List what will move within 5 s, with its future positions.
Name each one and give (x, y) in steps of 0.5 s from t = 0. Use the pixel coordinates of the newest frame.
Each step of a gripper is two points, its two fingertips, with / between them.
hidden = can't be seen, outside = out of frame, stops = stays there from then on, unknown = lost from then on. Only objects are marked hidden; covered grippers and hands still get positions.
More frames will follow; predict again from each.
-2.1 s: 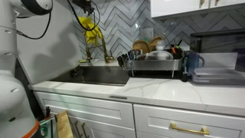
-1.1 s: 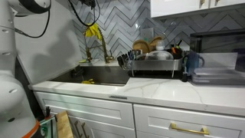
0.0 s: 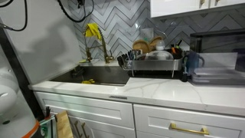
gripper: (79, 8)/(70, 1) (71, 13)/(60, 5) (71, 15)/(60, 7) (65, 27)/(54, 19) (58, 34)/(44, 28) (59, 35)/(45, 29) (58, 42)/(44, 37) (60, 44)/(45, 41) (61, 45)/(46, 41) (64, 48)/(52, 48) (70, 53)/(60, 55)

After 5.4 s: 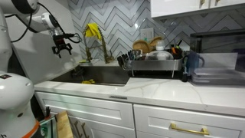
gripper: (71, 55)/(62, 58) (73, 61)/(64, 64) (75, 69)/(66, 72) (75, 70)/(67, 74) (78, 77)/(69, 81) (81, 80)/(72, 84) (82, 80)/(73, 83) (84, 82)/(76, 85) (85, 83)/(78, 85) (84, 84)/(81, 85) (83, 85)/(83, 85)

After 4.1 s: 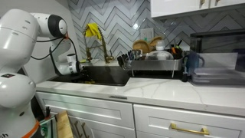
yellow rubber glove: (88, 82) (88, 82) (88, 82) (87, 82) (86, 81) (85, 79) (85, 79) (86, 74) (88, 71) (88, 69) (87, 55)
gripper: (85, 83)/(78, 85) (83, 85)/(82, 85) (83, 84)/(83, 84) (83, 80)/(83, 80) (82, 77)/(82, 77) (81, 73)/(81, 73) (83, 72)/(83, 72) (84, 68)/(83, 68) (84, 62)/(84, 62) (85, 60)/(85, 60) (85, 46)/(85, 46)

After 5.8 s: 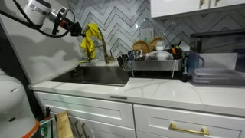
yellow rubber glove: (88, 46) (87, 32) (86, 19) (86, 17) (88, 18) (89, 19) (89, 20) (89, 20) (89, 21) (90, 23) (91, 25)
gripper: (86, 36)/(86, 36) (84, 19)/(84, 20) (83, 8)/(83, 8) (84, 6)/(84, 6) (86, 8)/(86, 8) (86, 10)/(86, 10) (84, 8)/(84, 8) (85, 9)/(85, 9) (85, 14)/(85, 14) (88, 15)/(88, 15) (88, 19)/(88, 20)

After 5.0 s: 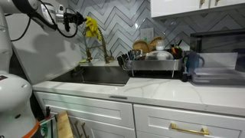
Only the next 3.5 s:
gripper: (88, 19)/(88, 20) (88, 24)/(88, 24) (88, 24)/(87, 27) (86, 21)/(84, 28) (83, 24)/(79, 30) (79, 21)/(75, 26) (78, 11)/(74, 17) (82, 7)/(79, 13)

